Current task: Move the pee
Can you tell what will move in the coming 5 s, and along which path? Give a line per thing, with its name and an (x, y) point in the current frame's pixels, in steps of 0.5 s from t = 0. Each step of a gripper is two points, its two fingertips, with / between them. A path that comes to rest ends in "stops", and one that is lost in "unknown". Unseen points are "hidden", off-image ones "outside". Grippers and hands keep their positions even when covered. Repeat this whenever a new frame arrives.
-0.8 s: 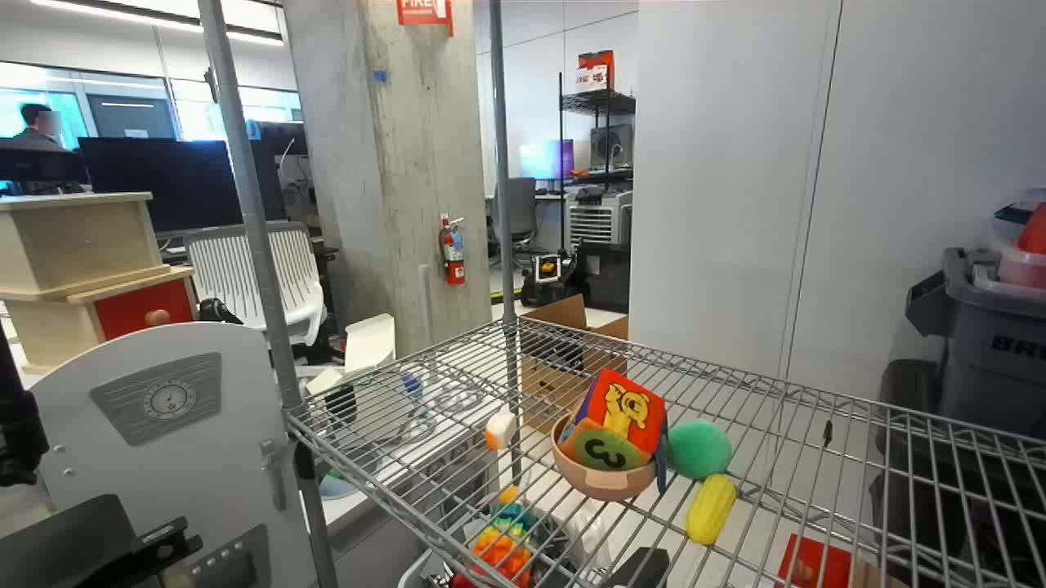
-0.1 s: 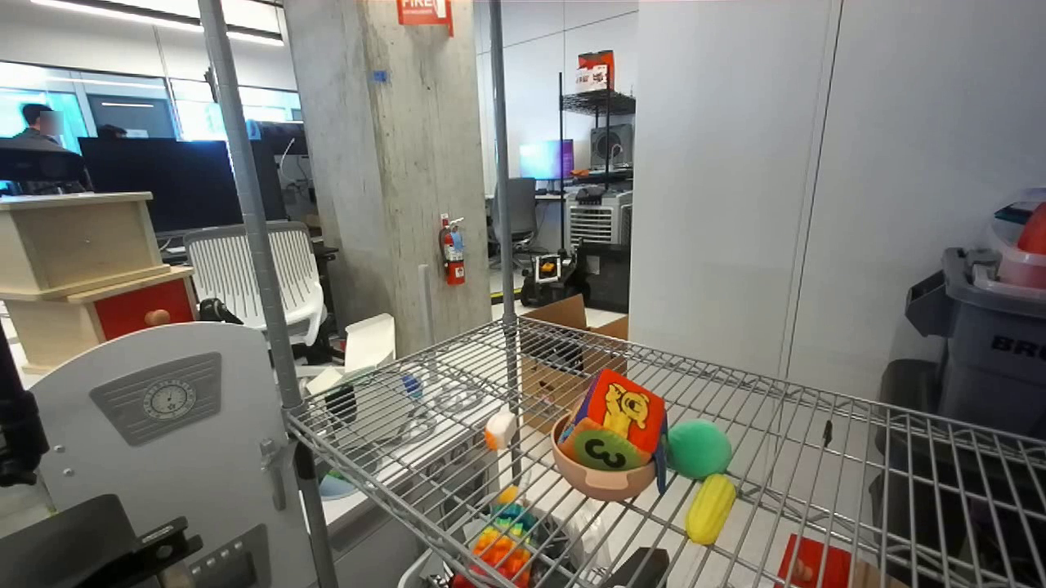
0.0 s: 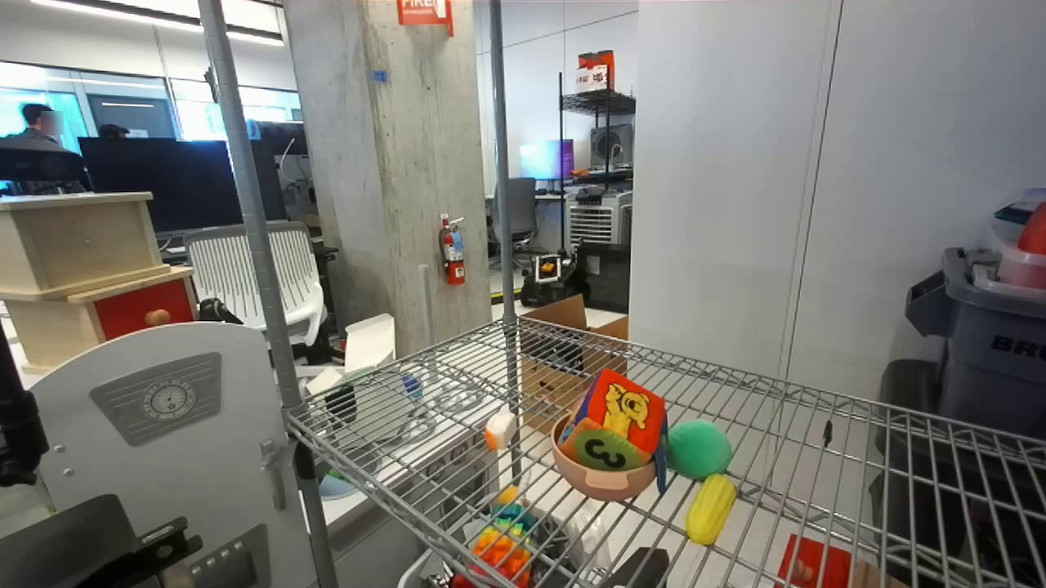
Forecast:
green plush pea ball: (698, 449) (698, 449) (698, 449) (698, 449) (698, 449) (698, 449) (698, 449) (698, 449) (698, 450) (706, 436) (717, 392)
gripper: outside outside (668, 196)/(550, 177) (695, 288)/(625, 245) (708, 357)/(658, 310) (676, 422)/(643, 377) (686, 444)/(661, 402) (705, 458)/(680, 416) (706, 461)/(687, 431) (705, 447)/(699, 438) (720, 394)/(716, 388)

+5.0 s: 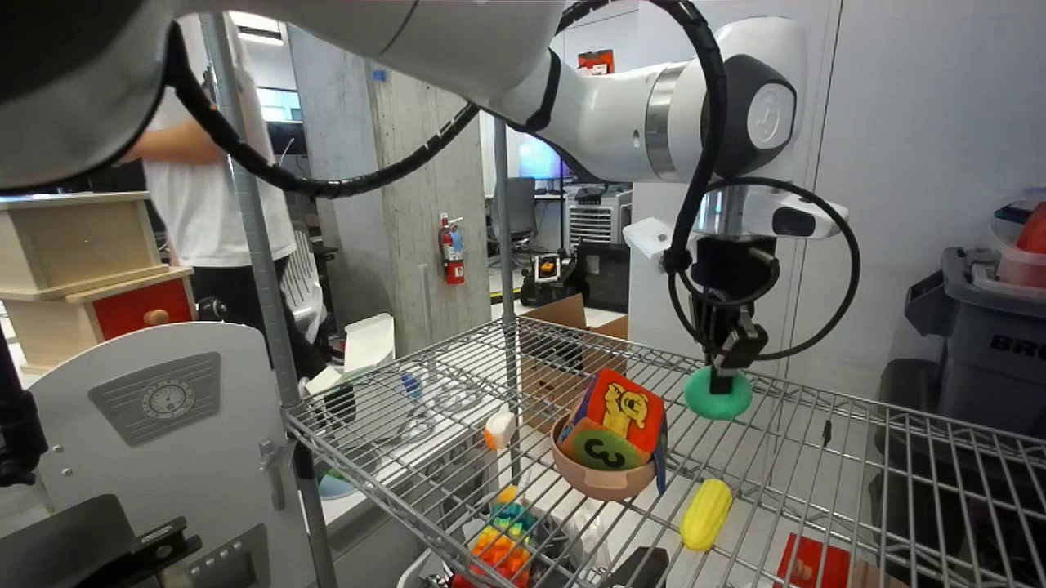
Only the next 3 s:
green plush pea ball: (717, 392) (648, 358) (562, 392) (548, 407) stops
gripper: (720, 394)/(716, 388) (650, 356)/(645, 352) (566, 390)/(562, 387) (553, 405)/(542, 399) (567, 405)/(538, 390) (578, 373)/(541, 359) (584, 354)/(544, 343)

